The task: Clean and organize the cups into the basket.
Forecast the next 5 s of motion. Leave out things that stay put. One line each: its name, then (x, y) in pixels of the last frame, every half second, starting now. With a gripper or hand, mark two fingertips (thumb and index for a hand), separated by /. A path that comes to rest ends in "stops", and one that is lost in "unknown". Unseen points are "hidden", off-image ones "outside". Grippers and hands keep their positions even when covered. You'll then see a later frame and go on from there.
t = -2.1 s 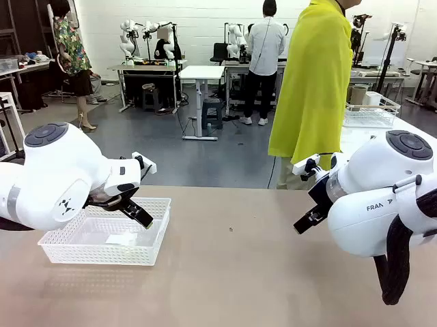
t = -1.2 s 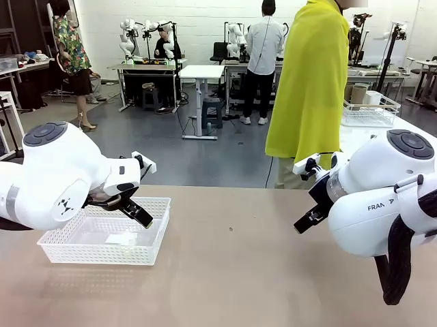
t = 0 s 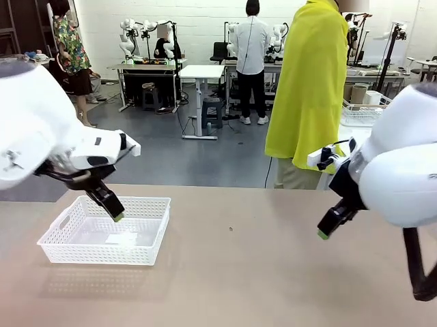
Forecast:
brown cup: (358, 97) (358, 97) (358, 97) (359, 96) (361, 85) hidden hidden hidden hidden hidden hidden
blue cloth: hidden hidden hidden (401, 144) (395, 118) (384, 84) (376, 84) (377, 86) (379, 91) stops
hand on the right: outside (364, 108)/(367, 112) (376, 118)/(378, 123) (395, 135)/(398, 140) (404, 91)/(404, 98) (389, 66)/(394, 71) outside (372, 70)/(371, 75) (377, 67)/(377, 72) outside outside
robot's left gripper: (118, 218)/(97, 197) (97, 213)/(76, 189) (97, 205)/(75, 194) (42, 150)/(35, 176) outside outside outside stops
robot's right gripper: (348, 218)/(324, 236) (370, 221)/(345, 242) (367, 215)/(342, 224) (406, 213)/(402, 195) outside outside outside outside stops

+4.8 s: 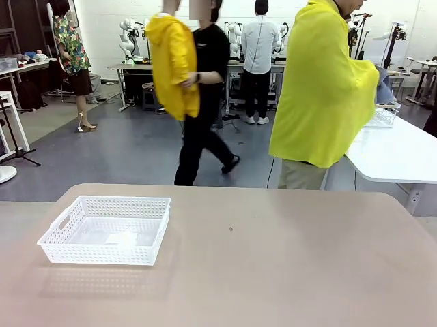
brown cup: hidden hidden hidden (371, 98) (376, 143) (363, 189) (335, 215) (319, 231) stops
blue cloth: (380, 87) (380, 90) (370, 102) (363, 115) (371, 115) (374, 112) (370, 112) (361, 110) (345, 105) (349, 104) (353, 108)
hand on the right: outside (378, 73)/(380, 80) (375, 75)/(378, 80) (383, 82)/(385, 87) (384, 120)/(387, 132) (378, 141)/(384, 155) (375, 139)/(384, 148) (366, 123)/(376, 131) (348, 89)/(356, 96) (355, 86)/(363, 93) (359, 88)/(372, 97)
hand on the left: outside outside outside outside (382, 91)/(372, 95) (380, 90)/(371, 95) (378, 90)/(369, 94) (369, 88)/(361, 93) (351, 86)/(347, 90) (356, 83)/(352, 87) (361, 84)/(356, 88)
robot's left gripper: outside outside outside outside outside outside outside outside outside (20, 175)/outside (22, 177)/outside

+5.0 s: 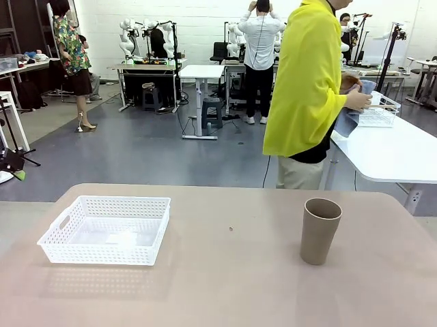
blue cloth: (353, 108) (359, 109) (362, 108) (362, 105) (362, 103) (366, 84) (369, 77) (371, 77) stops
hand on the right: (359, 88)/(372, 97) (368, 83)/(377, 91) (372, 78)/(379, 86) (371, 73)/(379, 81) (371, 67)/(379, 76) (364, 59)/(374, 66) (363, 60)/(371, 65) (365, 62)/(372, 67) (368, 62)/(375, 67) stops
robot's left gripper: (22, 177)/outside (24, 186)/outside (25, 198)/outside (25, 201)/outside (25, 201)/outside (25, 201)/outside (25, 210)/outside (28, 216)/outside (32, 216)/(1, 214) (34, 217)/(3, 215) (38, 218)/(7, 216)
robot's right gripper: outside outside (391, 207)/(402, 228) (362, 212)/(370, 231) (355, 214)/(363, 234) (356, 213)/(364, 233) (346, 212)/(354, 233) (337, 215)/(344, 234) (324, 224)/(334, 242) (320, 227)/(332, 246) (310, 230)/(322, 249)

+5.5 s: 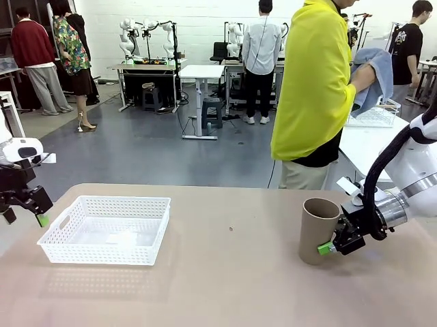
brown cup: (318, 231) (318, 231) (318, 231) (317, 230) (316, 230) (316, 230) (320, 225) (347, 186) (367, 154) (370, 151) (367, 160)
robot's left gripper: (43, 224)/(14, 222) (51, 225)/(21, 223) (58, 220)/(28, 220) (67, 219)/(45, 220) (63, 219)/(55, 219) (62, 219)/(56, 219) (58, 218)/(57, 218) (68, 220)/(67, 220) (94, 224)/(94, 224) (95, 221)/(70, 221) (58, 211)/(26, 212)
robot's right gripper: (307, 232)/(319, 251) (307, 231)/(319, 251) (307, 232)/(319, 252) (307, 233)/(317, 252) (306, 234)/(316, 252) (307, 243)/(309, 245) (309, 231)/(318, 248) (334, 192)/(341, 208) (361, 148)/(366, 166) (353, 167)/(359, 184) (353, 169)/(358, 187)

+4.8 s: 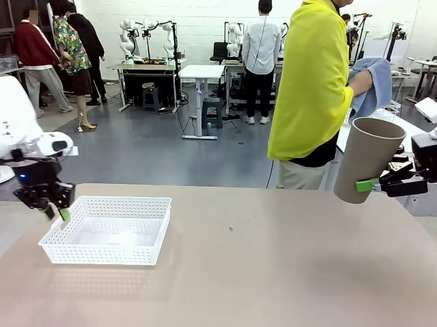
white plastic basket: (109, 230) (109, 230) (109, 230) (109, 230) (113, 229) (117, 227) (154, 224) (181, 226) (204, 230) (223, 231) (229, 228)
robot's left gripper: (67, 217)/(49, 217) (53, 215)/(25, 215) (69, 230)/(39, 230) (62, 233)/(56, 233) (63, 234)/(55, 234) (71, 233)/(69, 233) (102, 228)/(100, 228) (128, 227)/(126, 227) (155, 231)/(153, 231) (173, 230)/(171, 229) (180, 228)/(178, 228)

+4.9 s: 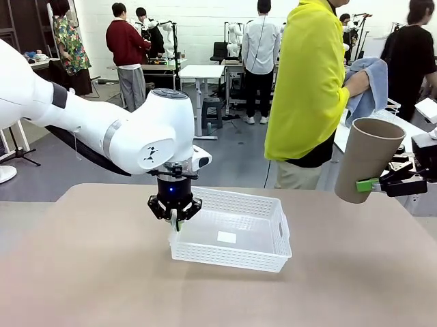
brown cup: (367, 160) (367, 160) (362, 161) (358, 162) (309, 172) (278, 194) (259, 211) (247, 218) (250, 223) stops
robot's right gripper: (353, 169)/(358, 186) (353, 169)/(358, 186) (353, 169)/(358, 186) (351, 169)/(357, 187) (303, 177)/(305, 193) (292, 194)/(294, 211) (269, 212)/(274, 229) (255, 218)/(262, 236) (258, 223)/(265, 241) stops

